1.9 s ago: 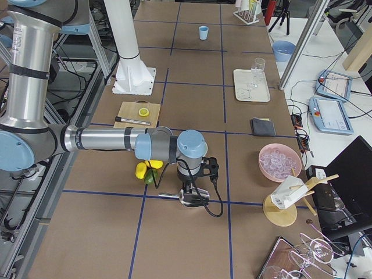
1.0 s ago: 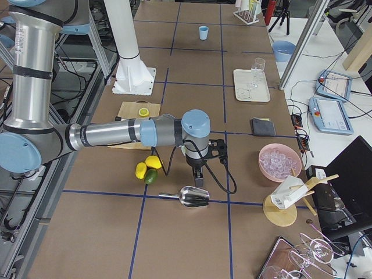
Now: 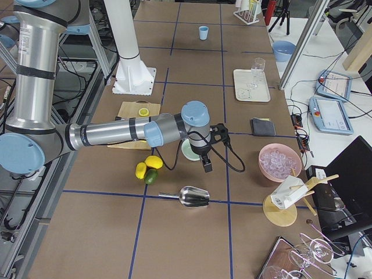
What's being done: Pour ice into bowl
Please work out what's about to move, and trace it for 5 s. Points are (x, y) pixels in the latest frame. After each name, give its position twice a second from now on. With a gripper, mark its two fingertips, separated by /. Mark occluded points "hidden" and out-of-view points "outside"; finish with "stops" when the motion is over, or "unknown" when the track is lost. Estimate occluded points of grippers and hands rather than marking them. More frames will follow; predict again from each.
light green bowl: (194, 149) (194, 149) (194, 149) (194, 149) (194, 149) (195, 142) (199, 118) (203, 91) (204, 75) (204, 69) (203, 70)
robot's right gripper: (201, 151)/(207, 169) (201, 139)/(203, 156) (196, 141)/(196, 155) (193, 150)/(194, 161) (194, 156)/(195, 164) (195, 155)/(195, 156) (198, 127)/(198, 128) (203, 99)/(203, 100) (201, 79)/(201, 80) (202, 74)/(202, 75) (200, 76)/(200, 77)

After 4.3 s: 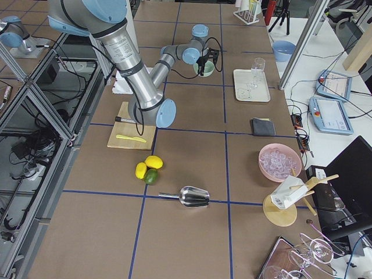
robot's right gripper: (202, 75)/(202, 76) (200, 75)/(200, 76) (200, 77)/(200, 78) (205, 74)/(203, 79) (218, 73)/(217, 83) (229, 88)/(231, 99) (233, 114)/(240, 126) (231, 145)/(240, 160) (225, 161)/(232, 179) (223, 164)/(230, 182) (213, 172)/(218, 191)

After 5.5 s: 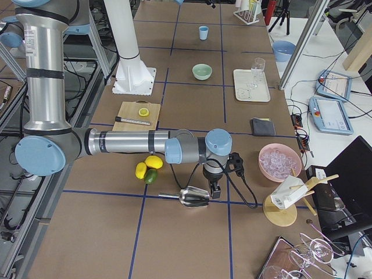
robot's left gripper: (219, 2)/(215, 7) (211, 12)/(209, 17) (207, 18)/(206, 23) (205, 20)/(204, 26) (203, 24)/(201, 30) (202, 27)/(201, 33) (203, 30)/(202, 36) (204, 34)/(203, 40) (204, 33)/(203, 39) (205, 33)/(205, 38) (207, 31)/(206, 36)

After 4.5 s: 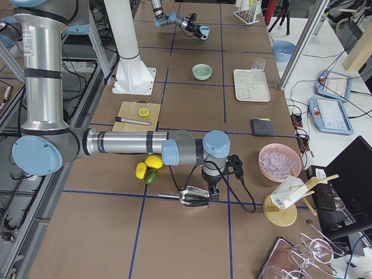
light blue cup: (205, 33) (207, 31) (210, 29) (211, 33) (210, 42) (209, 50) (210, 53) stops
robot's left gripper: (206, 33)/(205, 38) (208, 31)/(206, 36) (214, 27)/(211, 33) (218, 34)/(214, 41) (220, 41)/(215, 48) (217, 50)/(212, 57) (217, 52)/(211, 59) (217, 51)/(213, 57) stops
robot's right gripper: (208, 177)/(212, 197) (208, 177)/(212, 197) (208, 178)/(212, 197) (207, 179)/(211, 198) (207, 181)/(210, 201) (206, 182)/(209, 203) (205, 184)/(208, 205) (204, 185)/(206, 206) (203, 187)/(204, 208) stops

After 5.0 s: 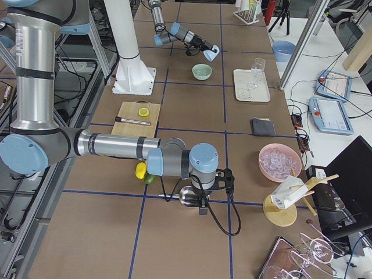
light blue cup: (212, 53) (214, 49) (216, 45) (216, 38) (214, 30) (212, 24) (210, 23) (211, 23) (209, 25) (207, 28) (205, 30)
robot's left gripper: (217, 52)/(215, 54) (219, 48)/(216, 52) (224, 43)/(219, 50) (222, 39)/(217, 47) (219, 31)/(215, 38) (213, 24)/(211, 29) (212, 24)/(210, 29) (212, 23)/(212, 27) (211, 26)/(211, 30) (208, 29)/(208, 33) (206, 31)/(206, 35)

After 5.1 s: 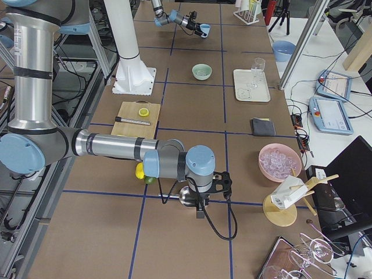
robot's left gripper: (206, 31)/(206, 35) (205, 32)/(205, 36) (205, 31)/(204, 36) (206, 27)/(204, 32) (211, 19)/(209, 24) (219, 12)/(215, 19) outside/(222, 9) outside/(224, 2) outside outside outside
robot's right gripper: (199, 191)/(200, 213) (200, 191)/(200, 213) (200, 191)/(201, 213) (201, 191)/(202, 212) (202, 190)/(203, 212) (202, 189)/(203, 211) (206, 186)/(208, 207) (208, 181)/(210, 203) (212, 165)/(215, 185) (210, 127)/(213, 144) (208, 89)/(211, 104)

